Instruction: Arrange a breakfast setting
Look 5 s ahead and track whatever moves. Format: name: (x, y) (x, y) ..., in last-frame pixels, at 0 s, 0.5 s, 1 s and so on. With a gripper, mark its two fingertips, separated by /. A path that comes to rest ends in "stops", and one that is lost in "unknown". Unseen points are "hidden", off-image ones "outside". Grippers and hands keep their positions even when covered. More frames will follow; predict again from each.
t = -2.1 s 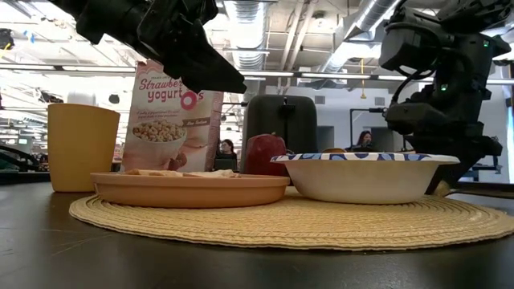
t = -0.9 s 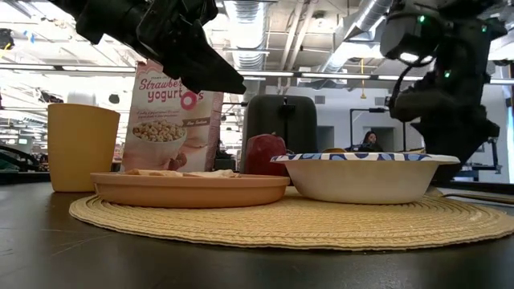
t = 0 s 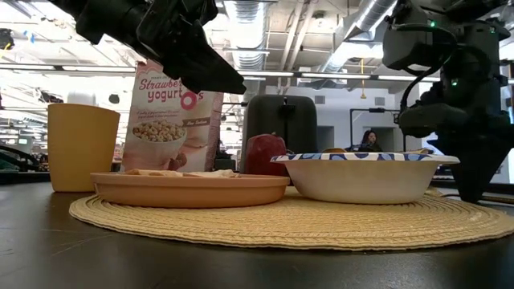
robot's right gripper: (468, 202)/(472, 202) (467, 202)/(474, 202) (463, 201)/(471, 202) (457, 189)/(480, 189) (426, 159)/(438, 154) (424, 179)/(437, 174) (419, 178)/(433, 178) (413, 181)/(427, 181) (410, 190)/(422, 190) (416, 190)/(424, 190) (421, 191)/(428, 191)

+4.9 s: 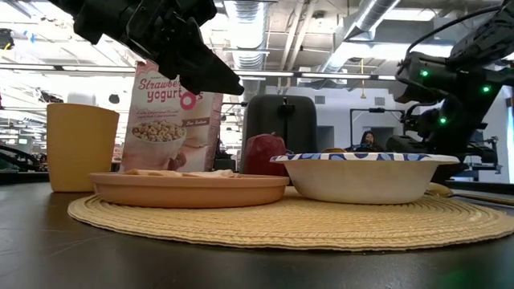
robot's left gripper: (242, 90)/(238, 82) (242, 90)/(238, 82) (242, 90)/(238, 82) (242, 90)/(238, 82) (242, 90)/(238, 82) (242, 90)/(238, 82) (242, 90)/(238, 82) (242, 89)/(238, 81) (242, 79)/(238, 71) (193, 22)/(190, 18) (154, 33)/(154, 33)
robot's right gripper: (419, 191)/(427, 191) (416, 183)/(420, 183) (423, 179)/(430, 178) (426, 188)/(438, 186) (427, 193)/(434, 192) (424, 186)/(428, 185) (394, 158)/(398, 158) (353, 145)/(355, 148) (358, 118)/(361, 138) (362, 69)/(359, 81) (373, 66)/(373, 66)

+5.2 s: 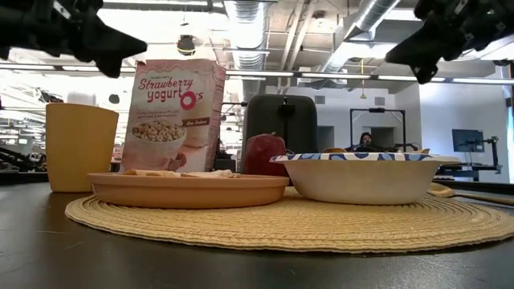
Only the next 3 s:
robot's left gripper: (146, 46)/(146, 46) (132, 56)/(132, 56) (131, 72)/(130, 71) stops
robot's right gripper: (384, 57)/(382, 60) (404, 48)/(403, 50) (397, 80)/(397, 82) (395, 87)/(395, 89) stops

